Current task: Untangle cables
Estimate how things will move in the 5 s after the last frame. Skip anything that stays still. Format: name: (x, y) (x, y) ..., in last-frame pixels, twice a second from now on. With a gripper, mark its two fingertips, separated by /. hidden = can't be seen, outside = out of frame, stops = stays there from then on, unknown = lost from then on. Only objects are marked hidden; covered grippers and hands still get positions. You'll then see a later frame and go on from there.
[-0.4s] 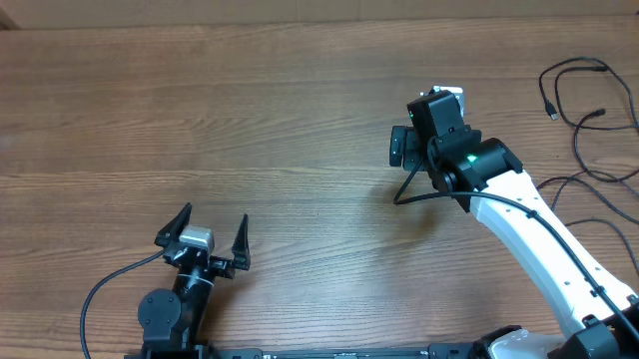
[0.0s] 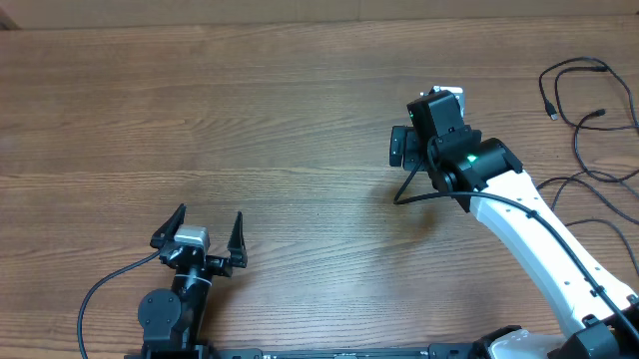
robot's left gripper: (187, 206)/(239, 214) (186, 206)/(238, 213) (172, 209)/(226, 211) (166, 210)/(221, 209) stops
robot's right gripper: (401, 141)/(453, 144) (401, 141)/(453, 144) (401, 141)/(453, 144) (401, 141)/(453, 144) (401, 141)/(453, 144) (394, 132)/(446, 135) (406, 142)/(456, 147) (452, 175)/(493, 191) (466, 197)/(503, 214) (471, 194)/(515, 206) (467, 197)/(520, 199)

